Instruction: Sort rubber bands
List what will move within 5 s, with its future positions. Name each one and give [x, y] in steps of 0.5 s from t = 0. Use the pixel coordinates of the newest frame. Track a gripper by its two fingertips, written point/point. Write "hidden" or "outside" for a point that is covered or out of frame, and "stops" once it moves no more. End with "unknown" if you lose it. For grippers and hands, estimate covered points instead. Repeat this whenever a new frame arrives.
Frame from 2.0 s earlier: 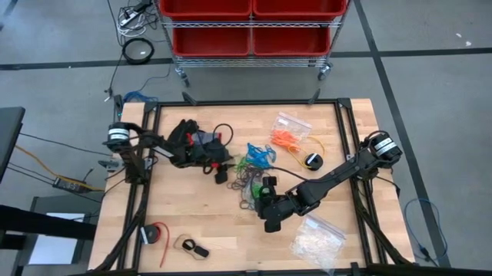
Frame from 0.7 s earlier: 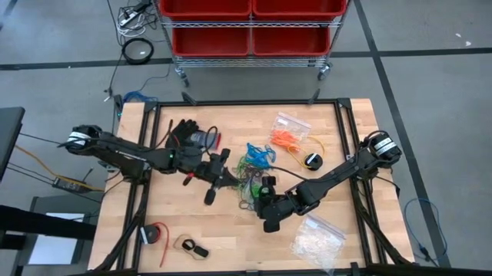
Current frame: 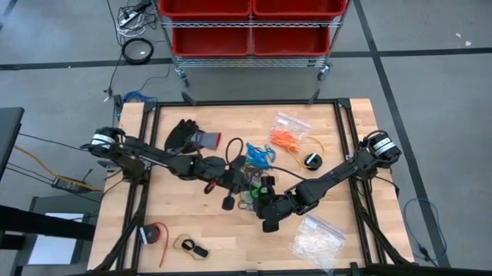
green rubber band: hidden hidden hidden [242, 163] [242, 163] [242, 163] [241, 163] [233, 164] [232, 173] [242, 186] [250, 193]
robot's left gripper: [257, 190]/[257, 190] [254, 189]/[254, 190] [249, 184]/[248, 191] [244, 181]/[243, 186] [233, 176]/[233, 181] [235, 171]/[235, 176] [235, 171]/[235, 174] [229, 166]/[229, 166] [230, 171]/[230, 171] [245, 184]/[245, 184] [252, 193]/[252, 193]

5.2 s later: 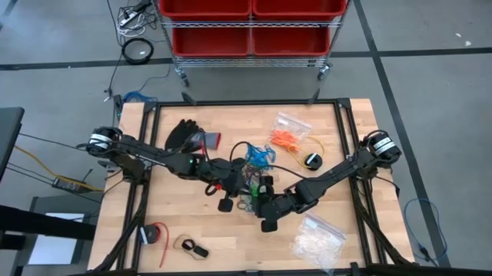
clear bag of green rubber bands: [254, 193] [253, 193] [253, 193] [253, 193] [253, 193] [253, 193] [253, 193] [253, 193] [253, 194] [254, 198] [253, 208]
green rubber band: [254, 192] [254, 192] [254, 192] [254, 192] [254, 192] [254, 192] [254, 192] [254, 192] [254, 192] [254, 196] [253, 208]
green rubber band: [251, 193] [250, 194] [250, 194] [250, 194] [250, 194] [250, 194] [250, 194] [250, 194] [250, 194] [251, 198] [251, 208]
thin light green rubber band: hidden [236, 164] [236, 164] [236, 164] [236, 164] [236, 167] [240, 176] [245, 188] [249, 193] [250, 198] [250, 207]
robot's left gripper: [252, 191]/[251, 195] [242, 175]/[241, 184] [228, 165]/[230, 174] [232, 167]/[235, 175] [232, 166]/[234, 170] [233, 165]/[233, 165] [239, 176]/[239, 176] [244, 187]/[244, 187] [253, 192]/[253, 193] [253, 192]/[252, 200] [245, 183]/[244, 191]
robot's right gripper: [251, 202]/[251, 202] [251, 202]/[251, 202] [251, 202]/[251, 202] [250, 202]/[250, 202] [250, 202]/[250, 202] [250, 202]/[250, 202] [250, 202]/[250, 202] [250, 203]/[250, 203] [250, 202]/[250, 202] [250, 204]/[250, 204] [255, 220]/[255, 220]

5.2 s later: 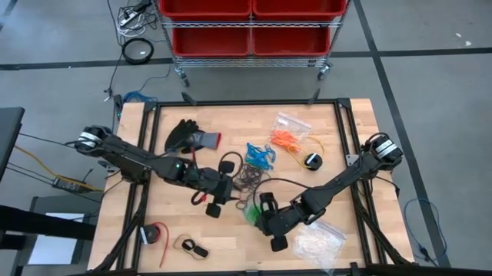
clear bag of green rubber bands: [253, 212] [255, 212] [258, 212] [262, 209] [266, 208] stops
green rubber band: [253, 213] [255, 214] [257, 213] [262, 210] [266, 208] stops
green rubber band: [251, 212] [254, 212] [256, 212] [261, 209] [265, 207] stops
thin light green rubber band: [251, 211] [253, 211] [255, 211] [260, 208] [264, 206] stops
robot's left gripper: [242, 190]/[240, 198] [242, 193]/[239, 199] [244, 192]/[241, 198] [249, 194]/[246, 200] [249, 194]/[246, 200] [253, 183]/[251, 190] [258, 189]/[256, 195] [259, 189]/[256, 200] [261, 191]/[257, 203] [263, 195]/[262, 198] [260, 199]/[260, 199]
robot's right gripper: [256, 226]/[256, 226] [262, 225]/[262, 225] [264, 222]/[264, 222] [269, 218]/[269, 213] [278, 214]/[278, 210] [281, 209]/[282, 205] stops

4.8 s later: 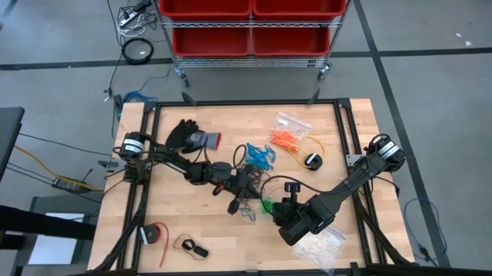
robot's left gripper: [261, 199]/[261, 199] [260, 197]/[260, 197] [252, 192]/[252, 192] [251, 197]/[251, 197] [251, 197]/[251, 197] [251, 197]/[251, 197] [251, 197]/[251, 197] [251, 197]/[251, 197] [251, 197]/[251, 197] [253, 194]/[253, 194] [254, 188]/[254, 188]
robot's right gripper: [279, 207]/[279, 205] [277, 212]/[277, 209] [287, 215]/[288, 214] [290, 215]/[291, 211] [275, 214]/[279, 207] [270, 203]/[272, 198] [270, 212]/[270, 212] [265, 216]/[265, 212] [266, 217]/[266, 210] [269, 220]/[269, 215] [272, 223]/[271, 218]

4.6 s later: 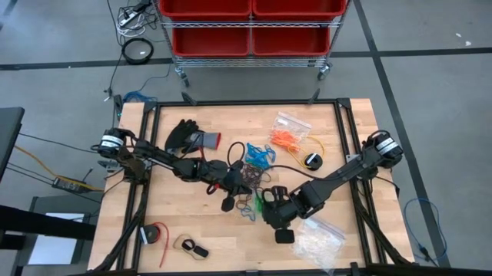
clear bag of green rubber bands: [264, 203] [262, 201] [260, 199] [262, 200] [272, 211] [276, 215] stops
green rubber band: [261, 205] [260, 203] [258, 201] [260, 202] [271, 215] [275, 220] stops
green rubber band: [261, 204] [260, 202] [258, 200] [260, 201] [270, 214] [274, 220] stops
thin light green rubber band: [260, 203] [259, 201] [258, 199] [259, 200] [270, 213] [273, 219] stops
robot's left gripper: [253, 193]/[253, 193] [253, 188]/[253, 188] [253, 190]/[253, 190] [259, 187]/[259, 187] [258, 184]/[258, 184] [259, 187]/[255, 196] [265, 184]/[256, 199] [274, 189]/[264, 202] [276, 194]/[269, 204] [272, 203]/[272, 204] [267, 200]/[267, 200]
robot's right gripper: [271, 221]/[270, 217] [268, 219]/[268, 215] [265, 203]/[265, 202] [276, 209]/[276, 209] [281, 220]/[281, 220] [280, 220]/[280, 220] [277, 218]/[277, 218] [276, 219]/[276, 219] [275, 218]/[275, 218] [274, 218]/[274, 218] [282, 214]/[282, 214]

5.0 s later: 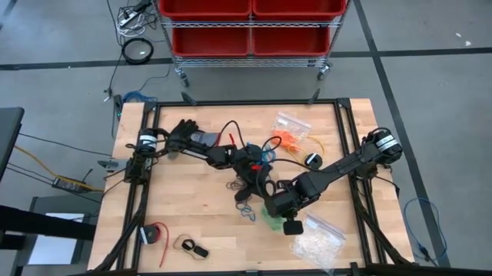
clear bag of green rubber bands: [272, 215] [271, 215] [266, 205] [255, 191] [245, 189] [246, 192] [246, 193] [245, 193] [245, 194] [245, 193] [249, 190]
green rubber band: [273, 220] [271, 219] [266, 209] [254, 193] [243, 190] [244, 193] [243, 194] [243, 194] [243, 195] [243, 194] [246, 190]
green rubber band: [272, 219] [270, 219] [266, 208] [254, 192] [243, 189] [244, 193] [243, 193] [243, 193] [243, 194] [243, 193] [246, 189]
thin light green rubber band: [271, 218] [269, 217] [265, 207] [254, 192] [243, 188] [244, 192] [243, 192] [243, 192] [243, 193] [243, 192] [246, 189]
robot's left gripper: [267, 200]/[267, 200] [265, 200]/[265, 200] [264, 187]/[264, 187] [252, 179]/[252, 180] [240, 175]/[240, 175] [243, 183]/[243, 183] [243, 184]/[243, 184] [243, 185]/[243, 185] [241, 187]/[241, 187] [239, 184]/[239, 184] [243, 178]/[243, 178]
robot's right gripper: [282, 214]/[282, 214] [284, 211]/[284, 211] [282, 197]/[282, 197] [285, 207]/[286, 206] [271, 203]/[274, 197] [247, 197]/[249, 190] [241, 192]/[244, 184] [243, 193]/[246, 186] [247, 189]/[247, 189] [260, 197]/[260, 197] [278, 207]/[281, 201]

